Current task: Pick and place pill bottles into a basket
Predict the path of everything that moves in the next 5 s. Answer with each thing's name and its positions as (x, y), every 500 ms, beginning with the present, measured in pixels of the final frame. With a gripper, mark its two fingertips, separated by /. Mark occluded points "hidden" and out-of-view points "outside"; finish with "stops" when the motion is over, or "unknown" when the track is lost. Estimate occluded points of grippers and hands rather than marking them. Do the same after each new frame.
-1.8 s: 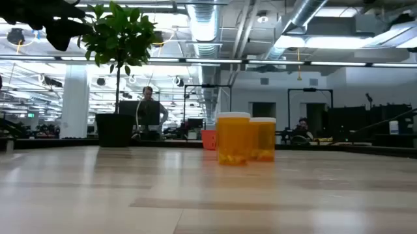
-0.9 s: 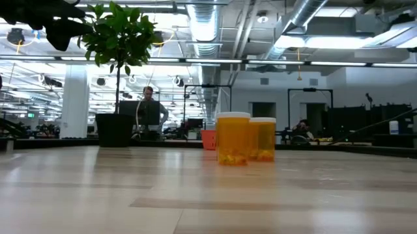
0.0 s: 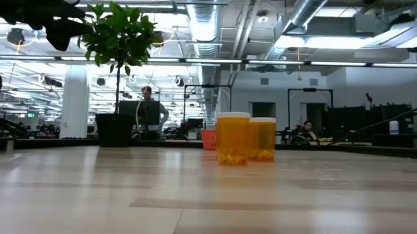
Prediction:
robot's left gripper: (93, 31)/(86, 18) (97, 16)/outside (101, 31)/(102, 18) (120, 45)/(119, 34) (126, 47)/(126, 36) (128, 42)/(127, 32) (128, 43)/(127, 32) (127, 45)/(127, 35) (127, 46)/(126, 36) stops
robot's right gripper: outside outside outside (264, 59)/(266, 61) (283, 90)/(286, 95) (306, 105)/(303, 110) (298, 125)/(295, 127) (281, 153)/(280, 151) (270, 148)/(271, 145) (261, 144)/(261, 141) (259, 143)/(260, 140)

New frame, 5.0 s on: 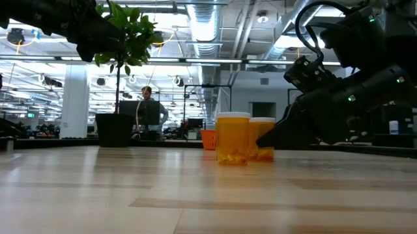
amber pill bottle with white cap: (263, 139) (263, 139) (264, 83) (253, 71) hidden hidden hidden hidden hidden hidden hidden
robot's right gripper: (259, 143)/(260, 140) (260, 142)/(260, 141) (264, 88)/(264, 89) (250, 65)/(253, 68) (233, 105)/(237, 106) (238, 120)/(243, 121) (238, 125)/(244, 126) (236, 125)/(244, 126) (234, 103)/(239, 104) (261, 97)/(260, 102) (264, 124)/(263, 127)

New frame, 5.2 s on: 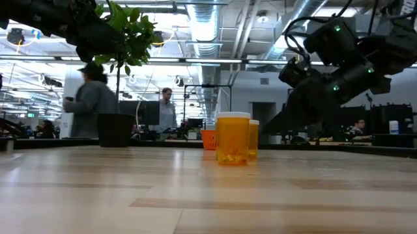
amber pill bottle with white cap: (248, 139) (248, 139) (248, 136) (247, 133) (246, 129) (237, 114) (228, 99) (228, 109) hidden hidden hidden
robot's right gripper: (263, 132)/(262, 134) (256, 137)/(255, 138) (247, 131)/(245, 132) (247, 131)/(245, 132) (244, 120)/(243, 121) (238, 78)/(239, 80) (225, 83)/(228, 84) (226, 108)/(230, 110) (230, 118)/(235, 119) (231, 121)/(238, 123) (231, 120)/(238, 122)

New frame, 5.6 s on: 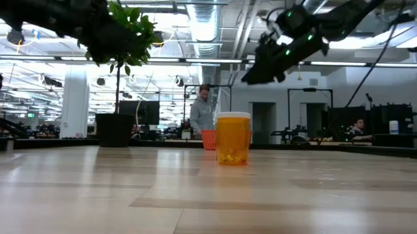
robot's left gripper: (139, 51)/(140, 41) (172, 75)/(174, 68) (181, 106)/(183, 101) (186, 133)/(185, 132) (201, 156)/(199, 157) (209, 158)/(206, 159) (222, 154)/(219, 157) (225, 150)/(222, 153) (224, 150)/(222, 154) (223, 150)/(223, 153) (236, 140)/(235, 142)
robot's right gripper: (243, 80)/(248, 83) (264, 61)/(267, 66) (270, 62)/(272, 67) (270, 62)/(272, 68) (272, 64)/(273, 70) (274, 68)/(276, 74) stops

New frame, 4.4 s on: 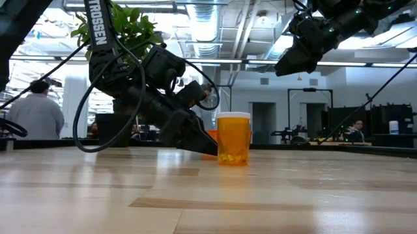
amber pill bottle with white cap: hidden (248, 140) (255, 140) (256, 140) (256, 140) stops
robot's left gripper: (222, 151)/(222, 154) (233, 141)/(232, 144) (242, 135)/(240, 137) (250, 132)/(245, 130) (257, 126)/(252, 124) (254, 131)/(250, 129) stops
robot's right gripper: (275, 69)/(276, 75) (275, 68)/(276, 74) (276, 68)/(276, 75) (276, 69)/(277, 75) (277, 70)/(277, 76) (277, 70)/(277, 76) (277, 70)/(277, 76) (283, 77)/(283, 82) (295, 78)/(292, 87) (288, 112)/(285, 117) (278, 120)/(278, 120)

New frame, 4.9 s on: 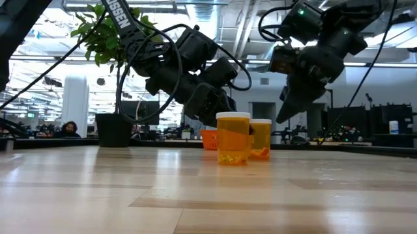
amber pill bottle with white cap: (259, 139) (258, 139) (251, 139) (250, 138) (248, 128) (234, 94) (215, 89) (210, 101) (217, 114) hidden hidden
robot's left gripper: (253, 132)/(251, 132) (254, 132)/(251, 132) (253, 132)/(251, 132) (254, 131)/(251, 132) (254, 125)/(253, 126) (235, 81)/(238, 81) (212, 85)/(216, 85) (212, 100)/(215, 99) (217, 113)/(221, 112) stops
robot's right gripper: (279, 121)/(279, 121) (275, 130)/(275, 130) (266, 122)/(266, 122) (265, 120)/(265, 120) (273, 106)/(273, 106) (283, 76)/(283, 76) (286, 62)/(286, 62) (291, 66)/(291, 66) stops

